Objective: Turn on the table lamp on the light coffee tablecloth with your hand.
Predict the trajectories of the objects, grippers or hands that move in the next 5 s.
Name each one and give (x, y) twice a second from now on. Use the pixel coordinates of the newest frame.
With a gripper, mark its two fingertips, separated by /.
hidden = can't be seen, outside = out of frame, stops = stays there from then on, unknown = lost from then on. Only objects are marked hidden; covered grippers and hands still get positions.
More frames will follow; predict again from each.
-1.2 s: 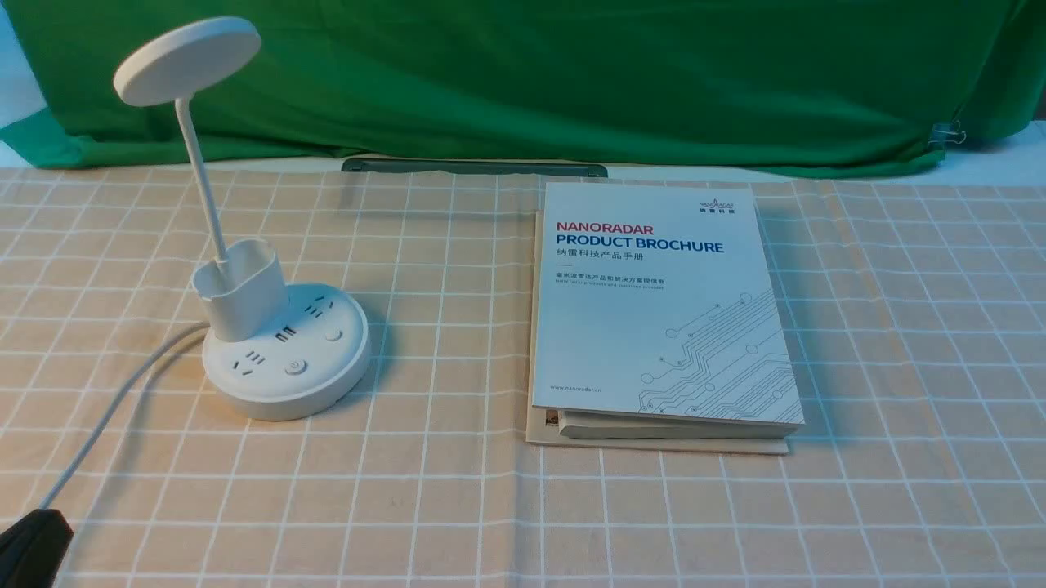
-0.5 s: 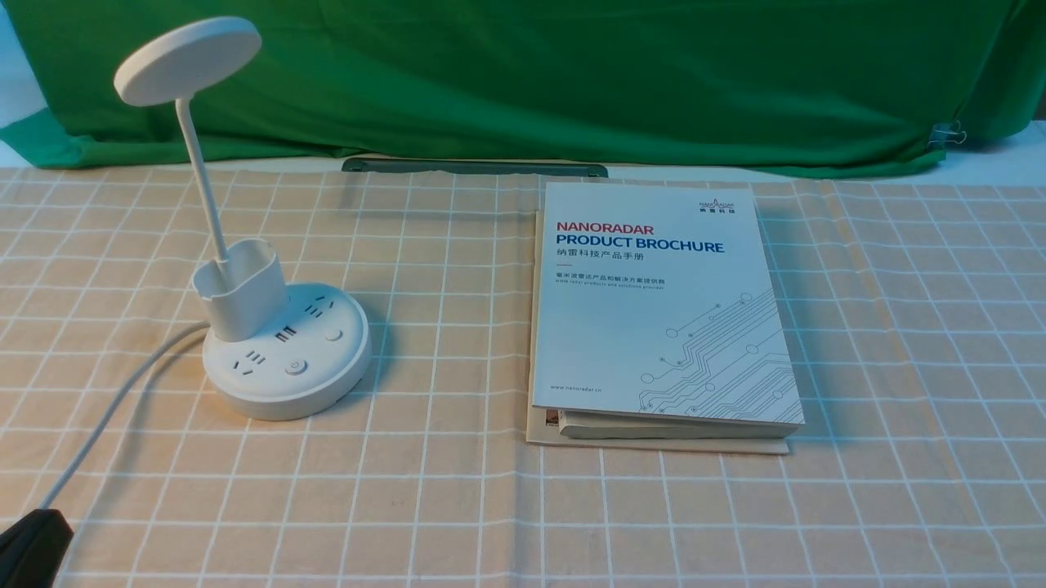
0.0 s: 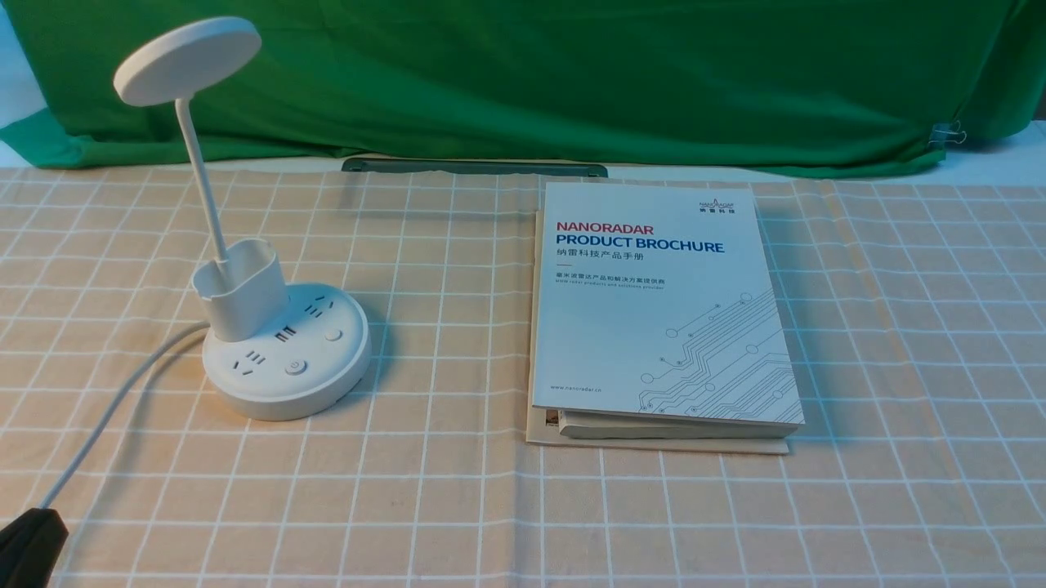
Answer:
robot's left gripper: (52, 508)/(55, 509) outside outside (128, 315)/(132, 315) (396, 423)/(398, 423) (383, 284)/(385, 284) (346, 297)/(348, 297) (349, 303)/(351, 303) (358, 306)/(360, 306) (450, 356)/(452, 356) (338, 279)/(341, 281)

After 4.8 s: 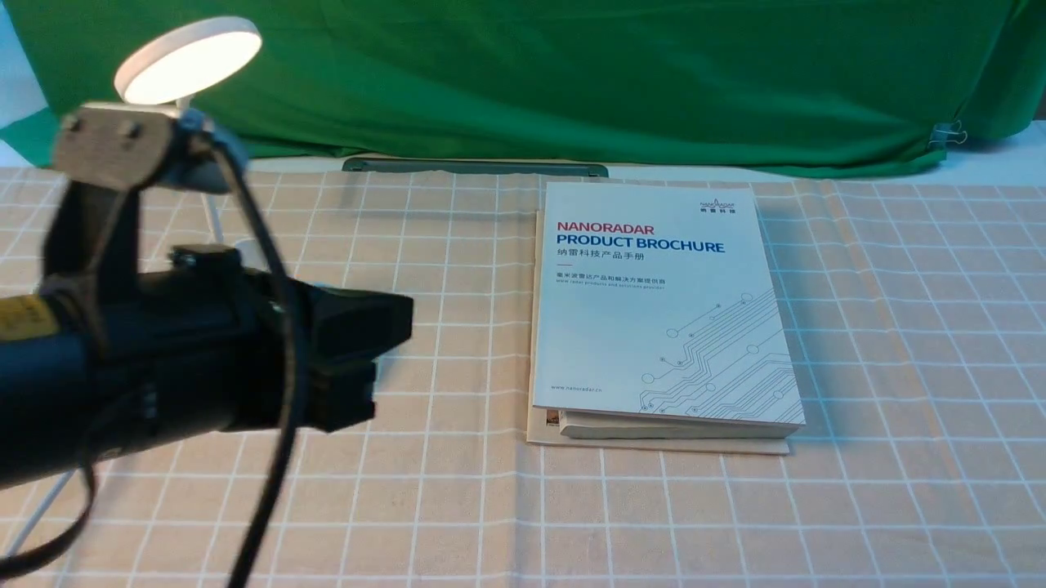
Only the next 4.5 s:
robot's left gripper: (410, 306)/(413, 307) (289, 301)/(293, 304) outside outside (34, 513)/(37, 513) stops

